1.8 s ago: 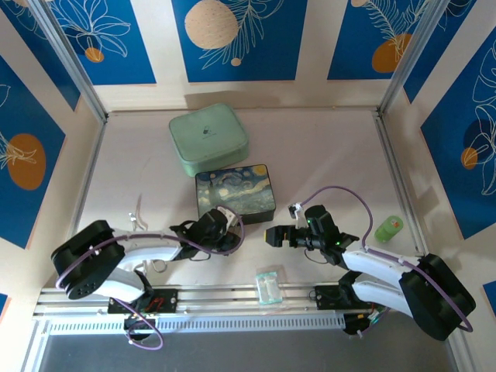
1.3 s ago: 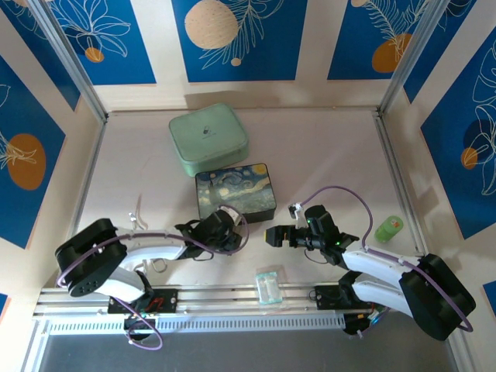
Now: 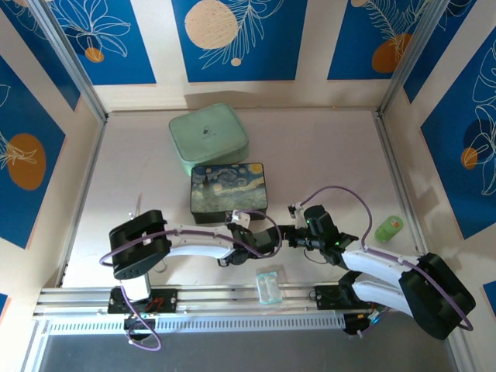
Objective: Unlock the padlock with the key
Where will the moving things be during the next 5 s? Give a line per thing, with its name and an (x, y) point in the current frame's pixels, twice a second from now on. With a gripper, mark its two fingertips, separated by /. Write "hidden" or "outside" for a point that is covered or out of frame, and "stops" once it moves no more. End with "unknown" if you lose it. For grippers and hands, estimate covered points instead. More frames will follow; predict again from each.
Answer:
Starry Night tin box: (229, 193) (229, 193) (229, 193) (229, 193) (229, 193) (229, 193) (231, 192) (228, 193) (221, 191) (213, 188) (219, 192)
robot's left gripper: (221, 236)/(231, 239) (221, 235)/(234, 239) (223, 230)/(232, 234) (226, 225)/(235, 230) (223, 233)/(231, 237) (223, 233)/(231, 238) (230, 230)/(236, 234) (225, 234)/(231, 236) (206, 233)/(212, 234) (196, 229)/(202, 231) (212, 230)/(217, 232)
robot's right gripper: (266, 233)/(285, 232) (266, 233)/(285, 231) (266, 232)/(285, 231) (267, 232)/(285, 230) (267, 232)/(285, 230) (267, 233)/(285, 231) (267, 232)/(285, 230) (253, 235)/(270, 233) (248, 230)/(263, 229) (256, 225)/(272, 227) (269, 222)/(286, 227)

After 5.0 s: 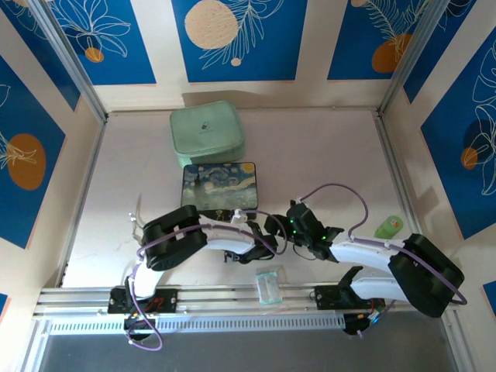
robot's left gripper: (212, 230)/(217, 232) (211, 227)/(221, 233) (214, 226)/(238, 234) (181, 206)/(207, 207) (173, 207)/(199, 208) (172, 211)/(197, 211) (170, 210)/(196, 210) (170, 208)/(196, 209) (176, 191)/(201, 201) (179, 182)/(205, 194) (179, 183)/(204, 194)
robot's right gripper: (270, 222)/(286, 227) (283, 216)/(300, 224) (278, 218)/(294, 224) (236, 230)/(251, 231) (213, 231)/(223, 231) (213, 238)/(221, 238) (211, 235)/(218, 235) (216, 233)/(217, 233) (217, 231)/(227, 231) (209, 224)/(218, 223) (219, 225)/(221, 225)

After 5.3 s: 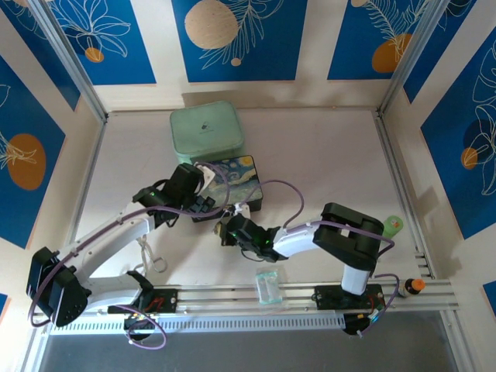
Starry Night tin box: (224, 188) (226, 188) (227, 186) (225, 185) (224, 182) (222, 180) (219, 179) (219, 179) (220, 180) (221, 180) (216, 178)
brass padlock: (221, 222) (225, 222) (226, 221) (226, 220) hidden hidden hidden (238, 204) (246, 199) (265, 190) (275, 198)
small silver key: (215, 232) (218, 230) (219, 229) hidden hidden hidden hidden hidden hidden (255, 197) (268, 207)
robot's left gripper: (185, 185)/(206, 200) (201, 196)/(213, 215) (207, 200)/(213, 210) (207, 199)/(213, 209) (209, 198)/(214, 208) (209, 197)/(215, 207) (212, 198)/(219, 207) (213, 198)/(219, 208) (218, 199)/(224, 209) (217, 200)/(223, 211) (196, 197)/(214, 216)
robot's right gripper: (224, 227)/(226, 227) (232, 227)/(232, 227) (229, 224)/(229, 224) (219, 221)/(230, 223) (220, 218)/(230, 220) (225, 215)/(231, 217) (237, 209)/(237, 209) (237, 207)/(237, 207) (244, 202)/(244, 203) (262, 193)/(262, 194) (266, 209)/(267, 209)

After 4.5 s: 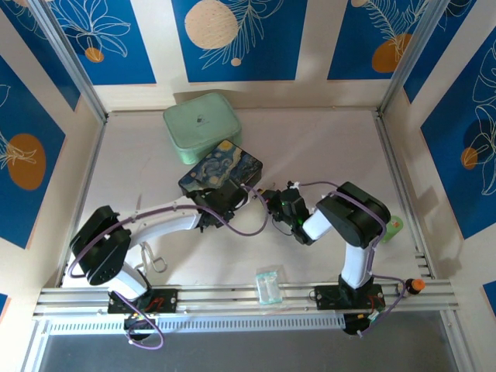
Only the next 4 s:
Starry Night tin box: (221, 180) (216, 178) (211, 176) (207, 175) (204, 175) (205, 174) (209, 171) (213, 171) (215, 170)
brass padlock: (265, 190) (275, 198) (285, 206) (295, 213) (301, 215) stops
small silver key: (255, 197) (268, 207) (280, 216) (292, 224) (300, 226) stops
robot's left gripper: (217, 200)/(223, 211) (196, 197)/(214, 216) (183, 205)/(209, 213) (166, 206)/(194, 206) (159, 206)/(188, 203) (142, 201)/(172, 197) (132, 187)/(161, 182) (140, 182)/(167, 181) (142, 176)/(169, 175)
robot's right gripper: (262, 194)/(262, 194) (267, 209)/(267, 210) (284, 217)/(285, 218) (297, 217)/(301, 218) (302, 216)/(319, 220) (311, 190)/(332, 192) (324, 181)/(344, 184) (323, 171)/(343, 172) (318, 171)/(344, 172)

